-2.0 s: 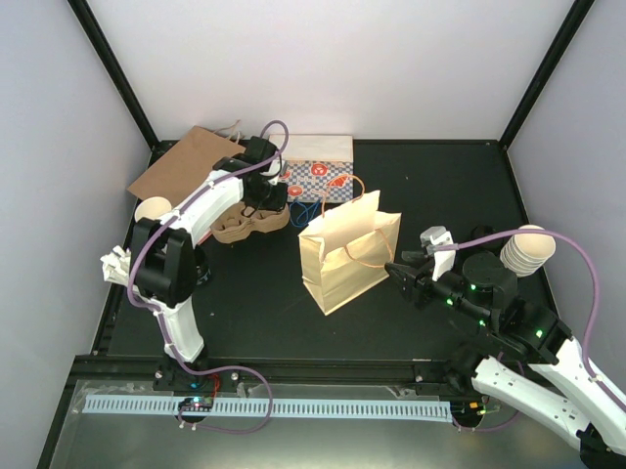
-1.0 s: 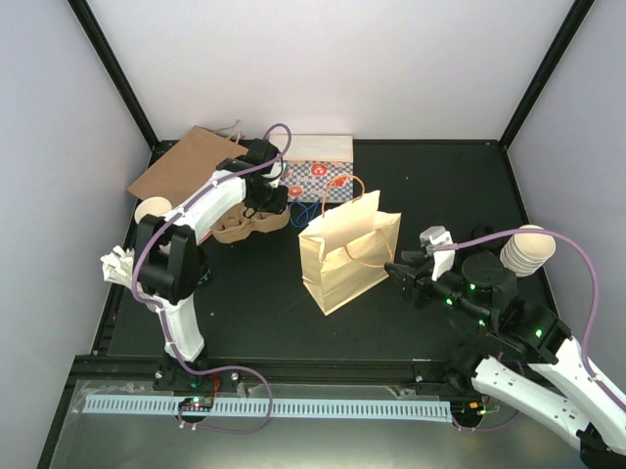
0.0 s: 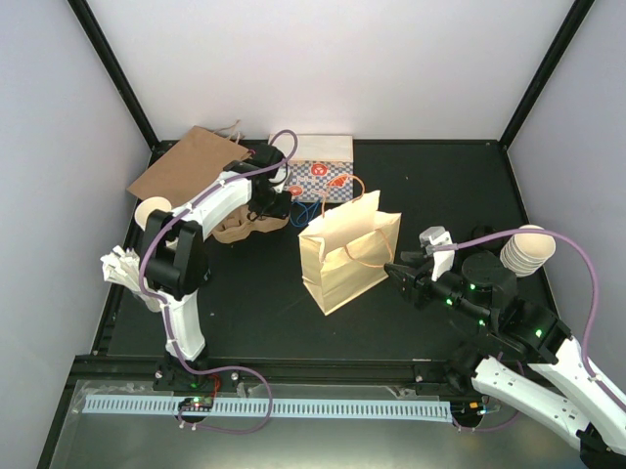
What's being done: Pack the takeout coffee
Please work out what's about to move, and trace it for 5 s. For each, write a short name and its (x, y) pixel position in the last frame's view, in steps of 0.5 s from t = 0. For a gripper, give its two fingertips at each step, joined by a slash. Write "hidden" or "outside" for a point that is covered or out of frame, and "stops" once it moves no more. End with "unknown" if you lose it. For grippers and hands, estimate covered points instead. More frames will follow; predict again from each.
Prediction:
brown pulp cup carrier: (250, 219) (250, 219) (250, 219) (250, 218) (246, 216) (236, 227) (230, 261) (262, 303) (281, 315) stops
robot's left gripper: (277, 213)/(287, 215) (281, 214)/(285, 214) (282, 212)/(282, 212) (279, 208)/(279, 208) (275, 203)/(275, 203) (260, 196)/(260, 196) (265, 244)/(265, 244) (297, 296)/(297, 296) (303, 300)/(318, 306) (276, 303)/(307, 309) (265, 314)/(301, 311)
robot's right gripper: (385, 266)/(401, 255) (385, 266)/(401, 255) (385, 266)/(401, 255) (385, 266)/(401, 255) (384, 266)/(399, 255) (383, 266)/(399, 255) (376, 271)/(391, 261) (372, 275)/(387, 268) (383, 270)/(399, 262) (389, 259)/(408, 248) (390, 259)/(412, 247)

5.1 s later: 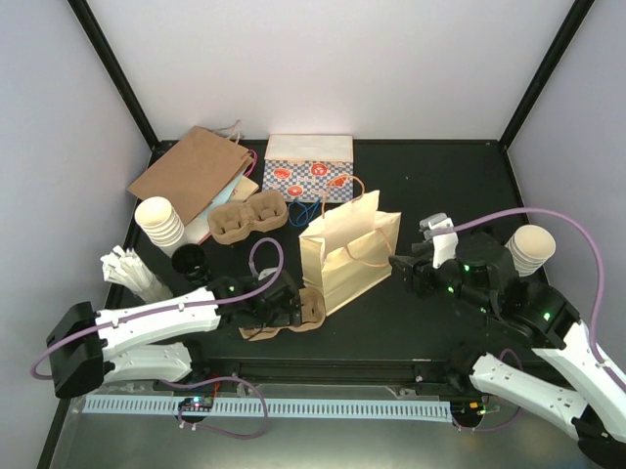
cream paper bag with orange handles: (348, 254) (348, 254) (348, 254) (348, 254) (348, 254) (348, 254) (348, 254) (346, 247) (329, 210) (283, 169) (247, 172)
robot's left gripper: (264, 316)/(300, 312) (265, 322)/(300, 313) (270, 321)/(297, 314) (268, 310)/(285, 305) (258, 294)/(285, 288) (264, 231)/(296, 237) (302, 200)/(328, 215) (325, 204)/(328, 205) (312, 169)/(312, 169) (233, 131)/(233, 131) (172, 140)/(172, 140)
robot's right gripper: (390, 258)/(412, 247) (392, 260)/(413, 248) (392, 262)/(413, 249) (392, 262)/(413, 250) (382, 268)/(402, 255) (390, 247)/(413, 233) (397, 244)/(421, 230) (396, 252)/(419, 237) (390, 264)/(414, 249) (366, 278)/(387, 266) (324, 292)/(346, 282)

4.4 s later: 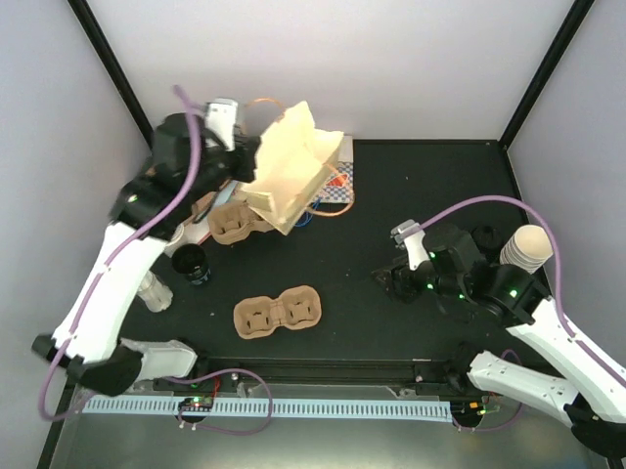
cream paper bag with orange handles: (291, 168) (255, 171) (219, 174) (200, 179) (204, 185) (204, 187) (207, 189) (222, 195) (243, 207) (259, 220) (276, 234)
brown pulp cup carrier: (278, 312) (278, 312) (278, 312) (278, 312) (278, 312) (282, 309) (293, 301) (316, 279) (342, 261) (351, 272) (361, 283)
robot's left gripper: (258, 140)/(258, 140) (179, 135)/(179, 135) (141, 155)/(141, 155) (148, 159)/(148, 159) (153, 165)/(153, 165) (154, 167)/(154, 167) (156, 168)/(156, 168) (175, 171)/(175, 171) (212, 185)/(212, 185) (246, 213)/(246, 213) (248, 211)/(248, 211)
robot's right gripper: (373, 275)/(393, 263) (334, 289)/(354, 279) (286, 292)/(317, 281) (260, 303)/(289, 293) (266, 316)/(292, 309) (271, 319)/(291, 313) (281, 311)/(294, 308) (313, 277)/(326, 275) (345, 247)/(360, 246) (372, 232)/(388, 231) (355, 273)/(378, 267)

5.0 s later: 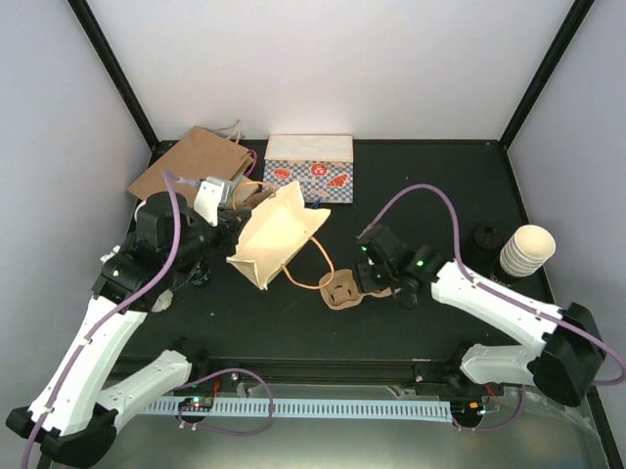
cream paper bag with orange handles: (277, 234) (277, 238) (277, 242) (278, 245) (278, 246) (281, 250) (284, 248) (287, 248) stops
brown pulp cup carrier: (362, 283) (361, 281) (359, 279) (358, 278) (366, 265) (370, 246) (367, 247) (353, 252) (339, 257) (326, 266) (311, 268)
robot's left gripper: (249, 212)/(249, 212) (251, 218)/(251, 218) (251, 219)/(251, 219) (251, 220)/(251, 220) (252, 221)/(252, 221) (260, 224)/(260, 224) (267, 227)/(267, 227) (274, 231)/(274, 231) stops
robot's right gripper: (354, 275)/(376, 269) (347, 287)/(369, 280) (351, 292)/(370, 285) (353, 280)/(365, 276) (362, 265)/(375, 261) (369, 241)/(380, 235) (369, 242)/(379, 235) (352, 246)/(359, 236) (339, 250)/(343, 239) (324, 260)/(326, 250) (306, 264)/(309, 256)

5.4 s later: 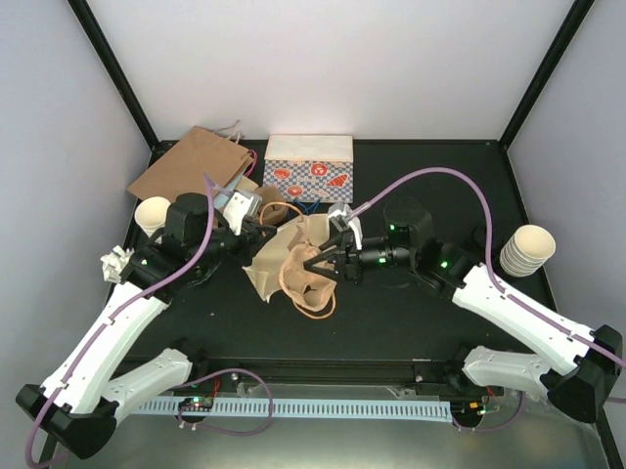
cream paper bag with orange handles: (289, 255) (294, 260) (294, 259) (290, 253) (290, 253) (292, 255) (302, 259) (312, 263) (322, 267) (329, 269) (332, 269)
brown pulp cup carrier: (309, 268) (318, 289) (318, 287) (308, 264) (305, 260) (310, 262) (312, 263) (313, 268) (313, 278) (320, 278) (325, 276)
robot's left gripper: (275, 230)/(275, 230) (276, 229)/(276, 229) (280, 230)/(280, 230) (283, 232)/(283, 232) (286, 233)/(286, 233) (287, 234)/(287, 234) (294, 240)/(294, 240) (301, 239)/(301, 239) (310, 242)/(310, 242) (326, 256)/(326, 256) (329, 253)/(329, 253)
robot's right gripper: (305, 265)/(308, 257) (316, 288)/(319, 281) (323, 286)/(327, 279) (311, 261)/(317, 255) (310, 256)/(316, 248) (317, 250)/(325, 242) (327, 249)/(337, 244) (318, 256)/(329, 250) (317, 274)/(328, 266) (325, 266)/(334, 261) (331, 263)/(338, 261)

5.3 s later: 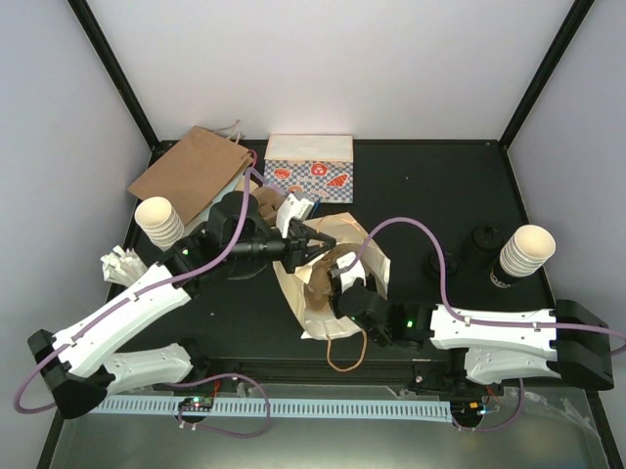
cream paper bag with orange handles: (332, 276) (342, 277) (347, 277) (351, 280) (352, 286) (347, 292) (338, 294) (335, 295) (333, 296) stops
brown pulp cup carrier: (328, 279) (334, 280) (339, 281) (342, 283) (342, 288) (339, 292) (332, 295) (329, 295) (327, 296) stops
robot's left gripper: (334, 243)/(334, 243) (349, 253)/(349, 253) (353, 255)/(353, 255) (352, 254)/(352, 254) (348, 259)/(348, 259) (343, 264)/(343, 264) (328, 261)/(328, 261) (323, 264)/(323, 264) stops
robot's right gripper: (329, 273)/(335, 270) (337, 270)/(343, 268) (342, 261)/(348, 259) (343, 267)/(353, 262) (332, 284)/(359, 266) (328, 302)/(354, 272) (318, 305)/(340, 271) (323, 305)/(343, 267) (330, 310)/(345, 269) (339, 310)/(347, 276) (336, 301)/(336, 295)

